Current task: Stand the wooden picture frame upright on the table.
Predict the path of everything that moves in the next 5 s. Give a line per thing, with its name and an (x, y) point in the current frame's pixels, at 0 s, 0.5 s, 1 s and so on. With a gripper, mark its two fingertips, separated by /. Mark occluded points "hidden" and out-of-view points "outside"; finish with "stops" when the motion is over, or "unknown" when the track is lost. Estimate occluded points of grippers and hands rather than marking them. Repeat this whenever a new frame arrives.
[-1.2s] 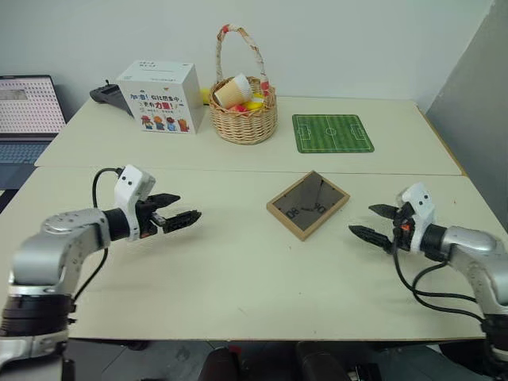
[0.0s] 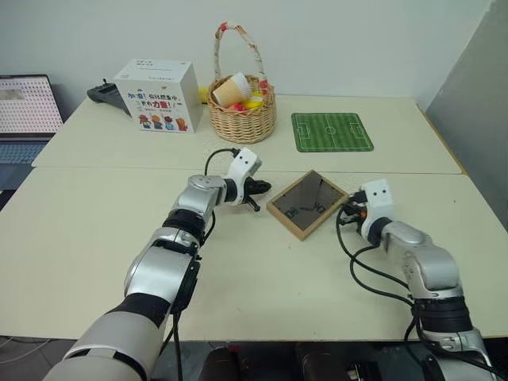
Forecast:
wooden picture frame: (308, 205) (293, 214) (278, 230) (268, 234) (256, 238) (250, 241) (250, 243) (250, 245) (253, 230) (256, 208) (257, 200)
left gripper: (271, 187)/(271, 185) (260, 214)/(260, 212) (240, 241)/(240, 239) (235, 246)/(235, 244) (221, 252)/(220, 249) (220, 255)/(218, 254) (237, 254)/(233, 256) (250, 255)/(246, 258) (250, 240)/(246, 242) (249, 216)/(245, 219) (249, 209)/(245, 212)
right gripper: (340, 206)/(342, 202) (323, 215)/(325, 212) (311, 226)/(313, 223) (303, 227)/(304, 225) (286, 234)/(287, 231) (280, 236)/(281, 233) (277, 234)/(278, 232) (276, 232)/(277, 230) (283, 205)/(286, 200) (273, 180)/(279, 170) (255, 196)/(266, 180)

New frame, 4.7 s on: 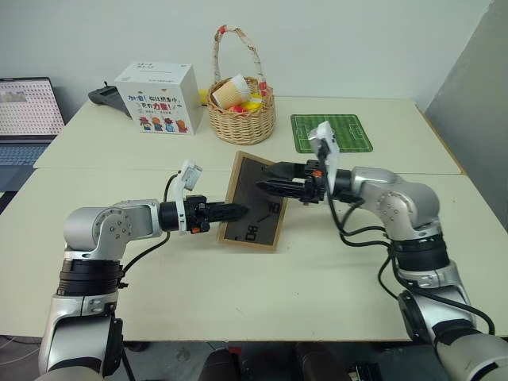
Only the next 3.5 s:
wooden picture frame: (256, 202) (258, 199) (262, 211) (273, 214) (277, 214) (281, 202) (267, 195) (259, 191)
left gripper: (248, 210)/(245, 213) (250, 208)/(246, 211) (252, 214)/(248, 217) (262, 217)/(258, 221) (266, 217)/(262, 220) (245, 193)/(240, 194) (241, 211)/(224, 199) (240, 222)/(215, 201)
right gripper: (256, 184)/(263, 169) (255, 204)/(268, 187) (328, 202)/(339, 175) (297, 210)/(293, 184) (292, 203)/(288, 190) (300, 202)/(298, 183) (279, 208)/(272, 207) (268, 210)/(256, 225)

